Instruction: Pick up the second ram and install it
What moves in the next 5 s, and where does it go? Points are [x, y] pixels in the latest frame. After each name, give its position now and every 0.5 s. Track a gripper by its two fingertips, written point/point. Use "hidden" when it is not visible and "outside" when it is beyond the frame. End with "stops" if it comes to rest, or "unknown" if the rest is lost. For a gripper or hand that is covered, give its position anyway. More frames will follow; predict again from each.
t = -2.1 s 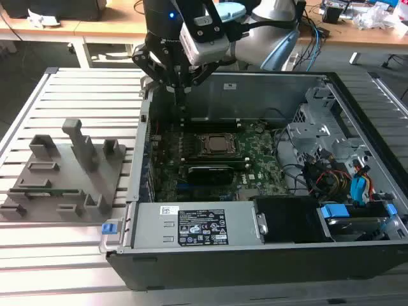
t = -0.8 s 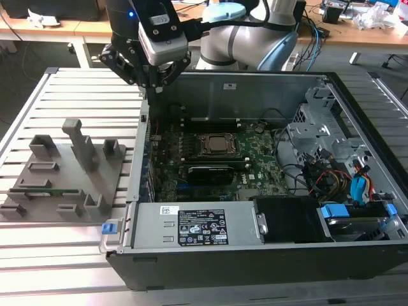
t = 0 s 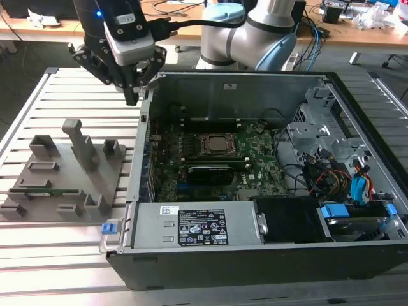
gripper: [137, 115]/[137, 115] [125, 116]/[125, 116] [109, 116]/[109, 116] [94, 117]/[94, 117] [81, 117]/[80, 117] [68, 118]/[68, 118] [56, 119]/[56, 119] [48, 119]/[48, 119] [39, 122]/[39, 122] [29, 128]/[29, 128] [25, 129]/[25, 129]

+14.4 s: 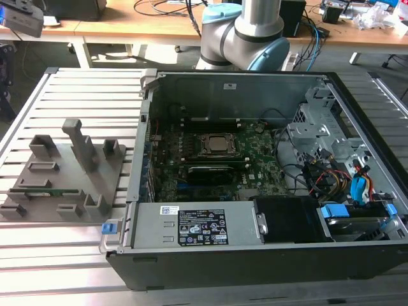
gripper: [19, 135]/[19, 135] [21, 133]/[21, 133] [21, 133]/[20, 133] [23, 127]/[18, 139] [24, 129]/[19, 141] [26, 132]/[21, 144] [27, 135]/[23, 147] [29, 137]/[24, 149] [30, 139]/[25, 151] [31, 141]/[27, 153] [33, 143]/[28, 155]

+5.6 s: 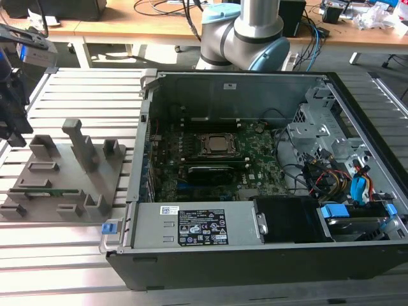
gripper: [34, 146]/[30, 157] [35, 150]/[31, 162] [36, 153]/[32, 165] [36, 153]/[32, 165] [37, 155]/[33, 167] [39, 157]/[35, 169] [40, 159]/[36, 171] [41, 160]/[37, 172] [42, 162]/[38, 173] [43, 163]/[39, 175] [44, 164]/[40, 176]

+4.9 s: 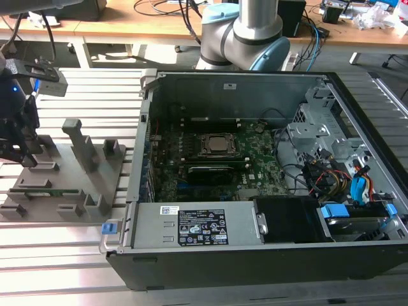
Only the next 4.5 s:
gripper: [44, 164]/[40, 176] [45, 165]/[41, 177] [45, 171]/[41, 183] [45, 178]/[41, 190] [46, 180]/[43, 192] [47, 182]/[44, 194] [48, 183]/[45, 195] [49, 184]/[45, 196] [49, 188]/[46, 200] [54, 190]/[51, 201]

